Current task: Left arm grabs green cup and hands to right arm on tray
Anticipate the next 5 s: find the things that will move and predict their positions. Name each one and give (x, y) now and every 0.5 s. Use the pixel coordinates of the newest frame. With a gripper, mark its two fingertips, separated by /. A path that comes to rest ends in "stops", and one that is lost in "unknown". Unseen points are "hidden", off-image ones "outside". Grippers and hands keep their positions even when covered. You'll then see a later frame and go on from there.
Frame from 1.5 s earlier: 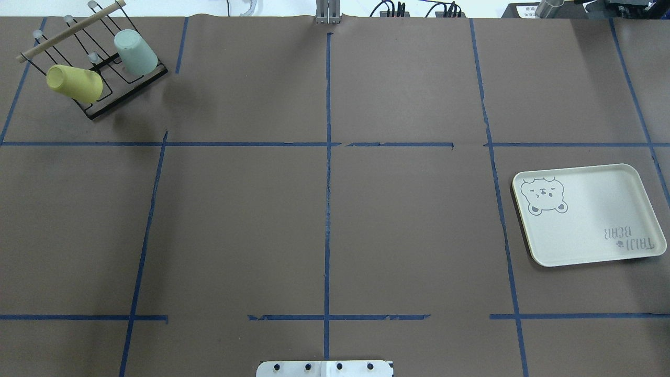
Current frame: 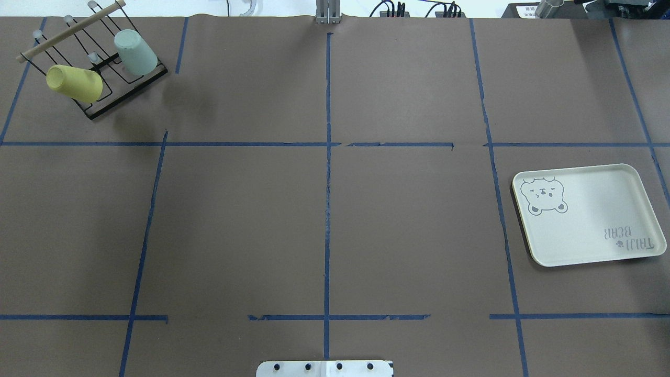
pale green cup: (135, 52) (135, 52) (135, 52) (135, 52) (135, 52) (129, 44) (121, 34) (113, 24) (104, 34) (93, 53) (120, 86)
robot's left gripper: outside outside/(12, 46) (71, 25)/(115, 32) (106, 30)/(146, 36) (116, 43)/(154, 48) (118, 46)/(154, 51) (122, 43)/(149, 46) (108, 20)/(136, 22) (77, 16)/(107, 16) (80, 47)/(107, 41) (113, 86)/(134, 73)
robot's right gripper: outside outside outside outside outside outside outside outside outside outside (599, 170)/(631, 172)

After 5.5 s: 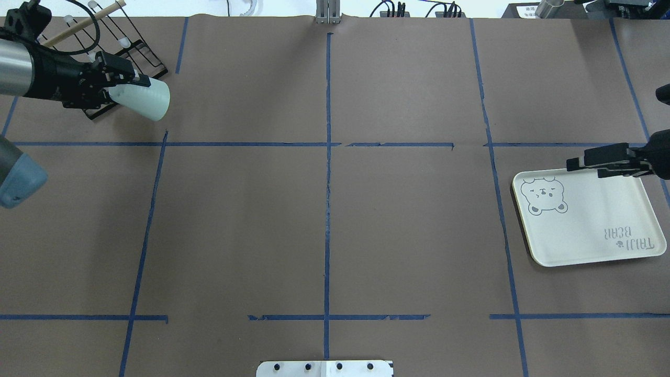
pale green cup: (140, 97) (213, 149) (265, 185) (289, 206) (293, 213) stops
robot's left gripper: (166, 120)/(180, 100) (215, 156)/(222, 133) (264, 190)/(267, 166) (291, 213)/(293, 189) (295, 219)/(296, 194) (296, 222)/(297, 197) (296, 222)/(298, 198) (297, 222)/(299, 197) (297, 222)/(299, 197) (297, 222)/(299, 197) (291, 225)/(294, 192)
robot's right gripper: (524, 164)/(547, 176) (473, 189)/(484, 204) (416, 216)/(413, 231) (374, 205)/(370, 225) (340, 189)/(339, 210) (321, 182)/(322, 204) (314, 192)/(316, 212) (307, 203)/(309, 214) (306, 206)/(308, 213) (306, 206)/(307, 209) (307, 205)/(307, 206)

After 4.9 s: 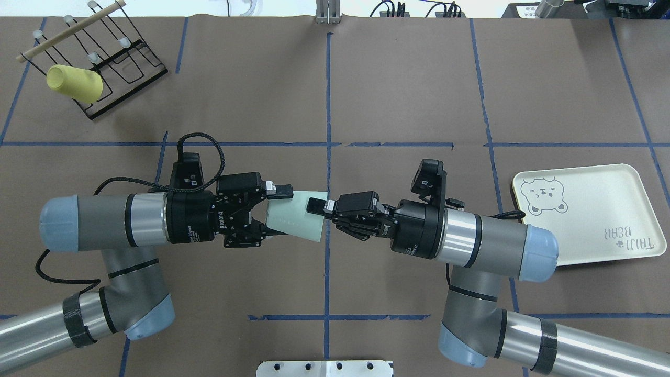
pale green cup: (297, 216) (300, 215) (309, 209) (352, 192) (436, 173) (544, 150) (581, 158) (614, 169) (614, 189) (603, 201) (597, 207)
robot's left gripper: (292, 226)/(294, 193) (282, 188)/(284, 153) (263, 144)/(273, 108) (210, 127)/(235, 102) (125, 117)/(161, 109) outside/(38, 131) outside outside stops
robot's right gripper: (307, 205)/(307, 206) (309, 207)/(309, 208) (310, 202)/(311, 202) (335, 179)/(336, 179) (417, 168)/(418, 169) (522, 147)/(523, 146) (610, 158)/(611, 158) (622, 172)/(624, 172) (599, 190)/(600, 190) (589, 206)/(591, 206) (571, 206)/(597, 202)

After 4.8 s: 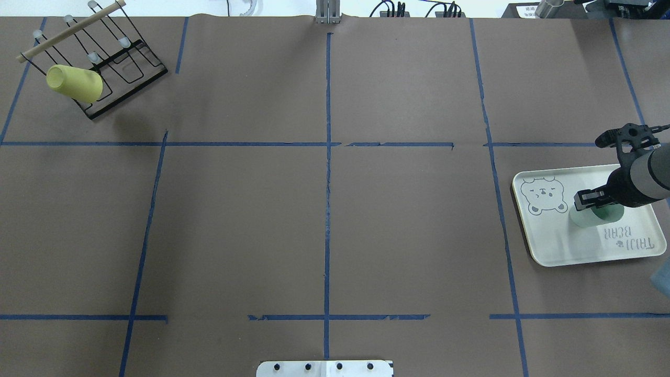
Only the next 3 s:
robot's right gripper: (578, 207)/(592, 205) (579, 200)/(619, 194) outside outside outside outside outside

